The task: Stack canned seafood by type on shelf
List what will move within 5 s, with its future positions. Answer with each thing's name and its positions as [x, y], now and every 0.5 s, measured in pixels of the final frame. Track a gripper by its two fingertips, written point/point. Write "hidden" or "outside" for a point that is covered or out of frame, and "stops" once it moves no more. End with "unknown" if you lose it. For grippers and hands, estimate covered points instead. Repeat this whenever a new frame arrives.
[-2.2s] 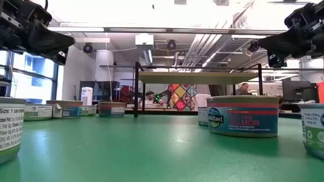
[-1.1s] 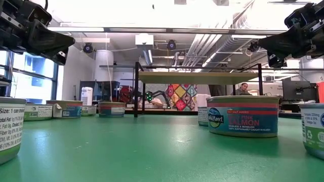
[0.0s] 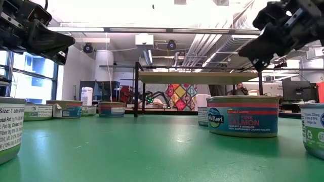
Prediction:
blue and pink salmon can: [242, 116] [245, 117] [248, 117] [251, 117] stops
green and white tuna can: [220, 117] hidden hidden hidden hidden hidden [164, 115] stops
robot's left gripper: [74, 41]/[74, 41] [74, 40]/[74, 40] [75, 25]/[75, 25] [75, 24]/[75, 24] [79, 27]/[79, 27] [92, 41]/[92, 41] [122, 32]/[122, 32] [153, 40]/[153, 40] [189, 72]/[189, 72] [200, 105]/[200, 105] [213, 114]/[213, 114]
robot's right gripper: [239, 54]/[239, 54] [239, 98]/[239, 98] [247, 112]/[247, 112] [269, 117]/[269, 117] [274, 120]/[274, 120] [229, 108]/[229, 108] [173, 100]/[173, 100] [221, 70]/[221, 71] [281, 109]/[273, 112] [254, 116]/[249, 112] [240, 122]/[235, 119]

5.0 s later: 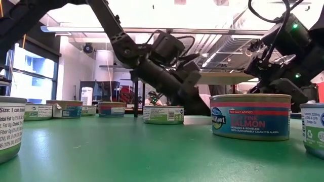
green and white tuna can: [164, 115] [164, 115] [162, 115] [160, 115] [160, 115] [160, 115] [160, 115] [160, 115] [151, 115] stops
blue and pink salmon can: hidden [224, 112] [220, 112] [216, 113] [215, 112] [215, 113] [219, 113] [222, 113] [226, 94] [199, 69] [175, 52]
robot's left gripper: [213, 114]/[213, 114] [208, 116]/[208, 116] [193, 117]/[193, 117] [195, 116]/[195, 116] [200, 113]/[200, 113] [190, 106]/[190, 106] [203, 110]/[203, 110] [201, 109]/[201, 109] [169, 97]/[169, 97] [140, 45]/[140, 45] [132, 45]/[132, 45]
robot's right gripper: [240, 122]/[235, 119] [233, 121]/[231, 119] [236, 123]/[237, 123] [230, 121]/[225, 114] [219, 117]/[217, 113] [221, 125]/[222, 122] [219, 122]/[221, 120] [219, 121]/[223, 118] [223, 101]/[227, 104] [193, 45]/[196, 49] [171, 61]/[174, 64]

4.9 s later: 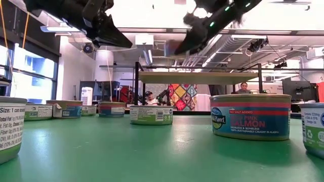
blue and pink salmon can: [178, 49] [165, 66] [165, 66] [165, 66] [163, 67] [158, 69] [156, 70] stops
robot's left gripper: [132, 45]/[132, 45] [132, 44]/[132, 44] [148, 31]/[148, 31] [166, 61]/[166, 61] [163, 69]/[163, 69] [161, 69]/[161, 69] [157, 69]/[157, 69] [158, 45]/[158, 45] [152, 45]/[152, 45] [131, 69]/[131, 69] [116, 113]/[116, 113]
robot's right gripper: [175, 55]/[178, 58] [162, 70]/[166, 73] [163, 71]/[166, 73] [163, 71]/[166, 73] [169, 70]/[172, 71] [183, 60]/[189, 61] [202, 49]/[209, 54] [216, 44]/[218, 56] [225, 48]/[224, 64] [210, 86]/[210, 96] [171, 104]/[171, 103]

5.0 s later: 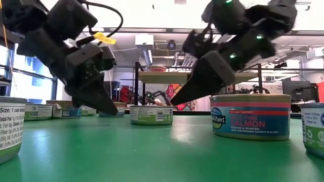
green and white tuna can: [151, 115] [157, 115] [161, 115] [162, 114] [169, 114] [190, 89] [211, 41] [216, 56] [217, 66] [217, 68] [216, 68]
robot's left gripper: [116, 113]/[116, 113] [141, 120]/[141, 120] [144, 117]/[144, 117] [145, 116]/[145, 116] [143, 118]/[143, 118] [141, 119]/[141, 119] [146, 113]/[146, 113] [156, 101]/[156, 101] [204, 37]/[204, 37] [208, 53]/[208, 53] [208, 67]/[208, 67]
robot's right gripper: [171, 104]/[171, 103] [165, 116]/[165, 112] [165, 119]/[169, 117] [166, 128]/[168, 124] [163, 124]/[169, 122] [192, 88]/[198, 91] [210, 36]/[218, 41] [214, 60]/[224, 60] [216, 68]/[225, 70] [214, 71]/[221, 72] [214, 69]/[221, 71]

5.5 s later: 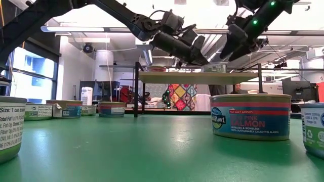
green and white tuna can: [214, 69] [213, 70] [217, 71] [222, 73] stops
robot's left gripper: [210, 63]/[210, 63] [185, 22]/[185, 22] [153, 36]/[153, 36] [145, 50]/[145, 50] stops
robot's right gripper: [220, 58]/[229, 61] [212, 66]/[218, 68] [214, 71]/[220, 71] [222, 74]/[228, 74] [224, 74]/[230, 74] [221, 69]/[229, 69] [215, 49]/[220, 53] [240, 52]/[235, 63] [260, 43]/[249, 60] [266, 52]/[248, 68] [269, 68]/[245, 82]

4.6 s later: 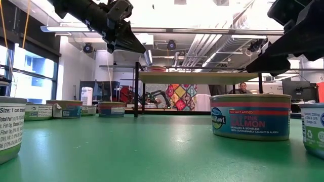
blue and pink salmon can: [251, 117] [251, 117] [224, 115] [214, 114] [209, 114] [205, 114] [203, 114] [200, 114] [195, 113] stops
robot's left gripper: [145, 51]/[145, 51] [145, 51]/[145, 51] [145, 51]/[145, 51] [145, 51]/[145, 51] [160, 40]/[160, 40] [163, 68]/[163, 68] [166, 99]/[166, 99] [178, 113]/[178, 113] [178, 115]/[178, 115] [164, 110]/[164, 110] [169, 104]/[169, 104]
robot's right gripper: [265, 53]/[247, 70] [271, 78]/[244, 90] [225, 102]/[212, 105] [197, 70]/[193, 76] [243, 84]/[232, 89] [255, 100]/[242, 107] [241, 112]/[229, 114] [212, 120]/[204, 118] [203, 123]/[201, 120] [212, 128]/[208, 125] [206, 123]/[198, 120]

